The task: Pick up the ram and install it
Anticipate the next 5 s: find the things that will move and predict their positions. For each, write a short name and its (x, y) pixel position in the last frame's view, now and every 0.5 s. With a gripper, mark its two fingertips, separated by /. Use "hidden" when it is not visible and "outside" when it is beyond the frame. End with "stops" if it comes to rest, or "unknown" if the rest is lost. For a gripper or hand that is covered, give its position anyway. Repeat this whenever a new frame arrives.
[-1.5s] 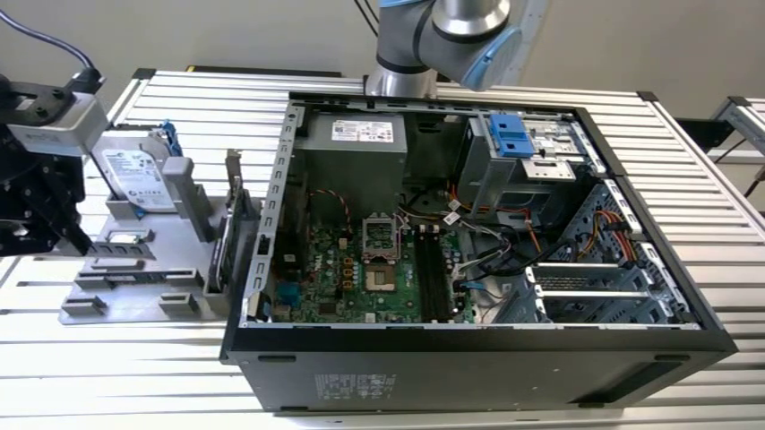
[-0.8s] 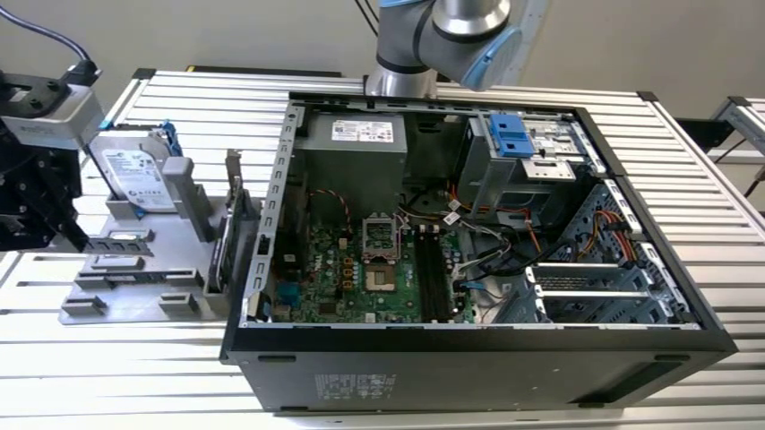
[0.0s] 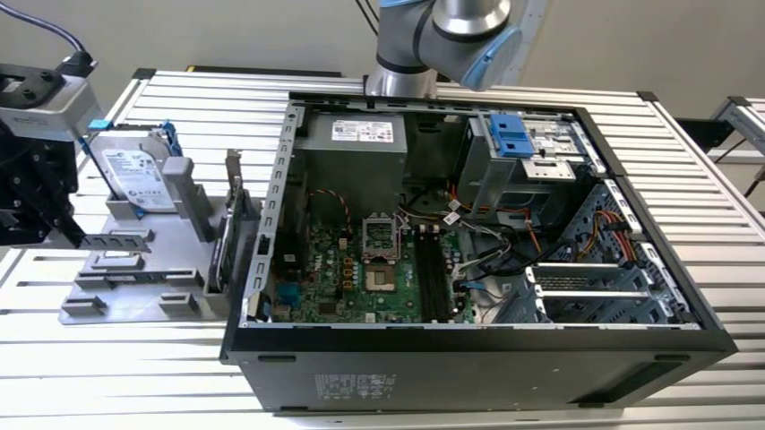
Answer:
RAM stick: (81, 241) (79, 239) (77, 236) (75, 233) (73, 230) (71, 228) (68, 225) (66, 222) (63, 220) stops
gripper: (70, 243)/(70, 243) (68, 240)/(68, 240) (65, 238)/(65, 238) (63, 235)/(63, 235) (61, 232)/(61, 232) (58, 229)/(58, 229) (56, 227)/(56, 227) (54, 224)/(54, 224) (51, 222)/(51, 222) (49, 219)/(49, 219) (47, 217)/(47, 217)

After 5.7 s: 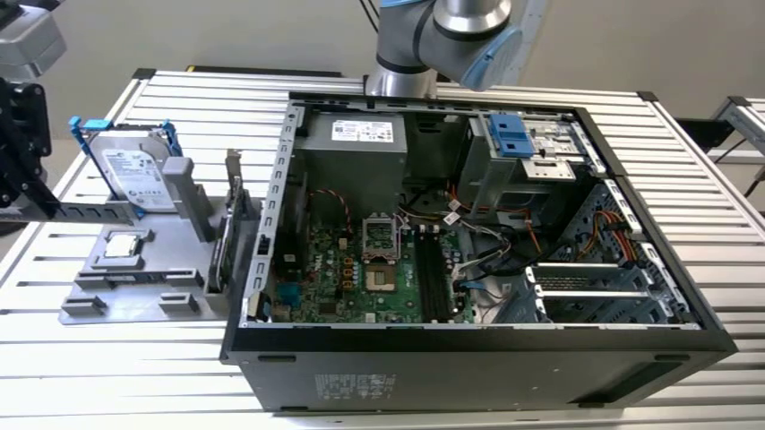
RAM stick: (57, 211) (55, 209) (51, 205) (48, 201) (44, 197) (40, 192) (37, 190) (38, 189) (42, 189) (47, 189) (52, 190)
gripper: (43, 213)/(43, 213) (41, 210)/(41, 210) (38, 207)/(38, 207) (34, 203)/(34, 203) (30, 198)/(30, 198) (26, 194)/(26, 194) (23, 190)/(23, 190) (23, 190)/(23, 190) (29, 190)/(29, 190) (34, 190)/(34, 190) (39, 190)/(39, 190)

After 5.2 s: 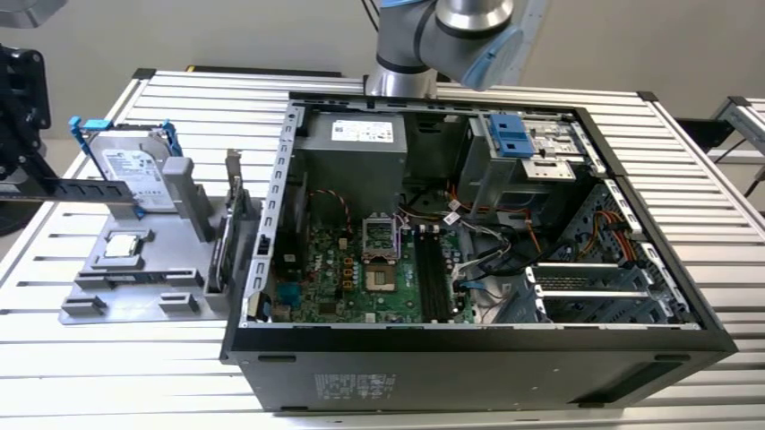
RAM stick: (54, 190) (62, 190) (71, 190) (79, 190) (87, 190) (95, 191) (103, 191) (112, 191) (119, 191) (126, 191) (132, 191)
gripper: (42, 190)/(42, 190) (50, 191)/(50, 191) (59, 191)/(59, 191) (68, 191)/(68, 191) (78, 191)/(78, 191) (87, 191)/(87, 191) (96, 192)/(96, 192) (105, 192)/(105, 192) (112, 192)/(112, 192) (120, 192)/(120, 192) (126, 192)/(126, 192)

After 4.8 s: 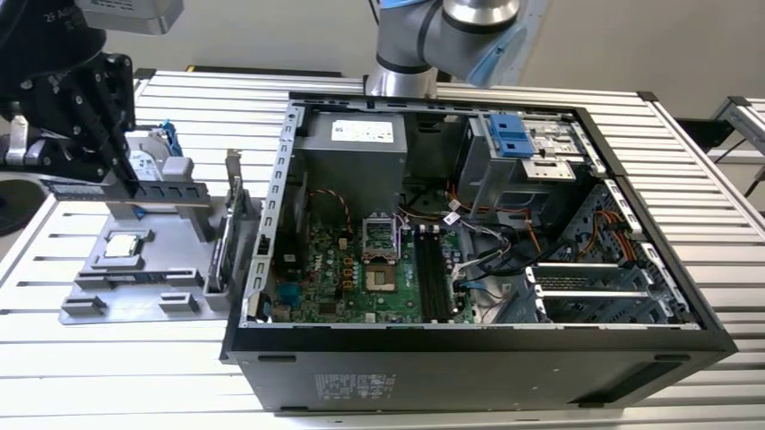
RAM stick: (129, 191) (137, 192) (145, 192) (153, 192) (161, 192) (170, 192) (179, 192) (188, 192) (197, 192) (206, 192) (216, 193)
gripper: (124, 192)/(124, 192) (130, 192)/(130, 192) (139, 192)/(139, 192) (147, 193)/(147, 193) (156, 193)/(156, 193) (165, 193)/(165, 193) (175, 193)/(175, 193) (185, 193)/(185, 193) (197, 193)/(197, 193) (207, 193)/(207, 193) (217, 193)/(217, 193)

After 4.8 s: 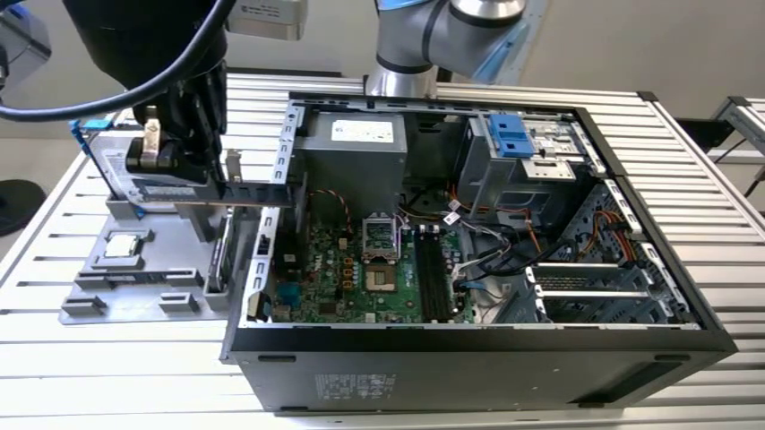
RAM stick: (212, 192) (222, 193) (232, 193) (242, 193) (253, 193) (264, 193) (273, 193) (282, 193) (291, 193) (302, 193) (312, 193)
gripper: (213, 193)/(213, 193) (223, 193)/(223, 193) (233, 194)/(233, 194) (243, 194)/(243, 194) (253, 194)/(253, 194) (263, 194)/(263, 194) (272, 194)/(272, 194) (280, 194)/(280, 194) (289, 194)/(289, 194) (299, 194)/(299, 194) (311, 195)/(311, 195)

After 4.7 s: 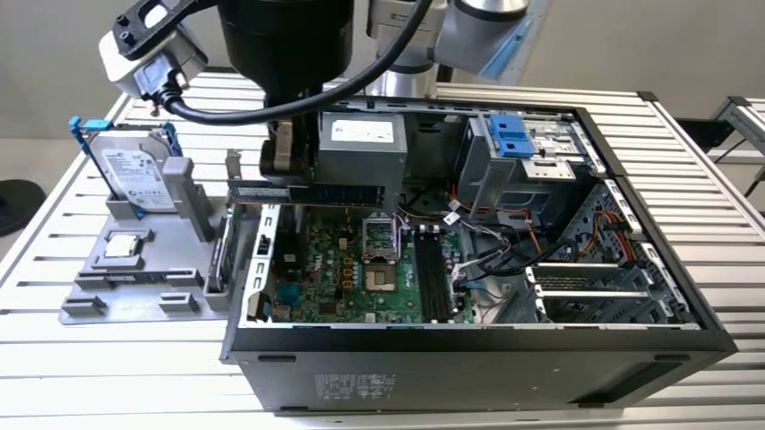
RAM stick: (306, 193) (316, 193) (327, 193) (337, 193) (348, 193) (357, 193) (367, 193) (377, 193) (387, 193) (396, 194) (402, 195)
gripper: (304, 194)/(304, 194) (315, 195)/(315, 195) (326, 195)/(326, 195) (337, 195)/(337, 195) (346, 195)/(346, 195) (356, 195)/(356, 195) (365, 195)/(365, 195) (375, 195)/(375, 195) (385, 195)/(385, 195) (394, 196)/(394, 196) (403, 196)/(403, 196)

